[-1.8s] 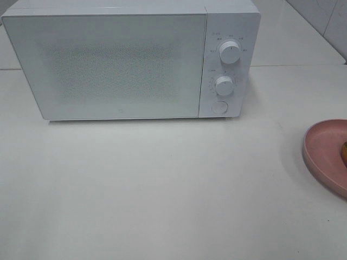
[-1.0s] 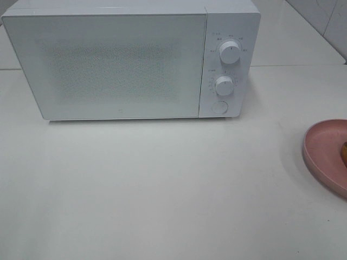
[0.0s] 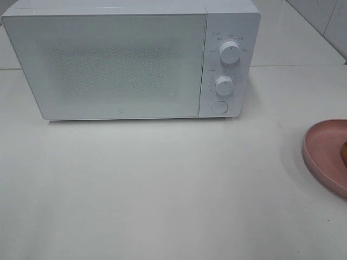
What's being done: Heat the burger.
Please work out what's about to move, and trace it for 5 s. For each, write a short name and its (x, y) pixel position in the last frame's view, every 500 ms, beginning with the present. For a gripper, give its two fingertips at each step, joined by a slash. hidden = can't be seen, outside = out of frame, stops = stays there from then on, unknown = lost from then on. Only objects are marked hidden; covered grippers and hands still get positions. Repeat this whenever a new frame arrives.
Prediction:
black robot gripper: outside outside (324, 62)/(327, 58) (318, 76)/(321, 72) (300, 76)/(304, 72) (268, 87)/(273, 84) (234, 96)/(238, 95) (227, 102)/(231, 101) (235, 108)/(238, 109) (239, 116)/(241, 120) (238, 130)/(239, 134)

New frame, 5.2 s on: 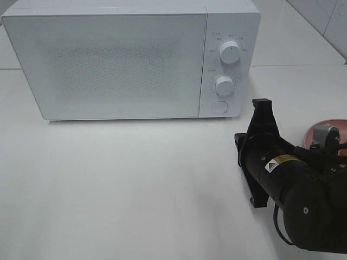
white microwave door: (111, 67) (111, 67) (111, 67) (111, 67) (111, 67) (111, 67) (111, 67) (110, 71) (98, 93) (66, 119) (48, 130)
black robot gripper: (238, 136)/(239, 140) (232, 125)/(232, 129) (226, 116)/(226, 121) (220, 112)/(221, 116) (218, 107)/(219, 111) (218, 105)/(218, 108) stops

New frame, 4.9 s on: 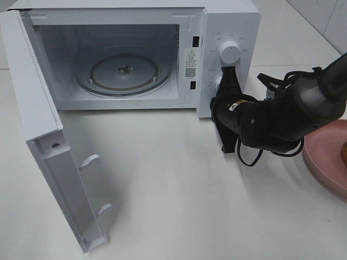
black robot gripper: (215, 102)/(215, 106) (219, 120)/(220, 124) (232, 122)/(234, 126) (257, 143)/(261, 146) (287, 149)/(292, 152) (300, 157)/(311, 157) (295, 165)/(313, 159) (298, 170)/(316, 162) (290, 178)/(311, 167) (286, 181)/(316, 168) (296, 178)/(317, 169)

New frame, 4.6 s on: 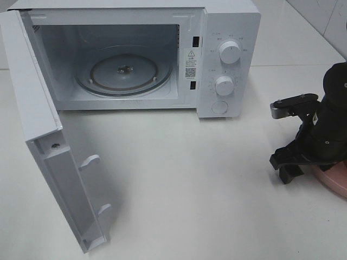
pink plate: (331, 157) (332, 157) (333, 157) (338, 153) (340, 150) (342, 158) hidden (340, 168) (332, 173) (316, 166) (295, 154)
burger: hidden hidden hidden hidden hidden hidden hidden hidden hidden (327, 138) (310, 130)
black robot gripper: (286, 181)/(317, 168) (298, 177)/(317, 169) (311, 173)/(318, 170) (323, 168)/(328, 165) (325, 167)/(331, 163) (329, 187)/(335, 183) (337, 212)/(343, 209) (336, 216)/(342, 211) (328, 218)/(332, 213) (315, 212)/(318, 206) (297, 200)/(298, 194)

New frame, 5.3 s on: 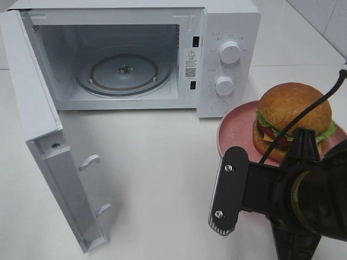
pink plate: (282, 145) (249, 150) (221, 154) (214, 153) (205, 147) (196, 141) (195, 135) (190, 129) (173, 116) (150, 102) (133, 96)
burger: (293, 122) (251, 123) (216, 123) (205, 124) (198, 118) (191, 112) (190, 106) (186, 102) (169, 89) (147, 77) (132, 72)
black robot gripper: (284, 190)/(285, 184) (262, 195)/(263, 188) (244, 197)/(245, 191) (244, 191)/(246, 185) (242, 180)/(243, 174) (239, 170)/(240, 164) (235, 165)/(237, 159) (224, 160)/(225, 154) (197, 146)/(198, 141) (168, 131)/(169, 126) (147, 123)/(149, 118)

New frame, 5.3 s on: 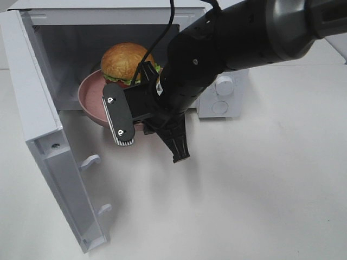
pink plate: (130, 96) (128, 89) (127, 81) (125, 73) (127, 65) (126, 68) (124, 66) (124, 69) stops
burger: (129, 73) (126, 65) (123, 57) (120, 50) (125, 47) (125, 49) (124, 48) (124, 50) stops
black robot gripper: (141, 122)/(142, 117) (135, 114)/(136, 108) (128, 105)/(129, 100) (122, 96)/(123, 91) (128, 87)/(128, 82) (126, 92)/(126, 87) (124, 89)/(125, 84) (123, 100)/(126, 81) (135, 114)/(139, 73) (151, 118)/(156, 66) (162, 120)/(168, 62)

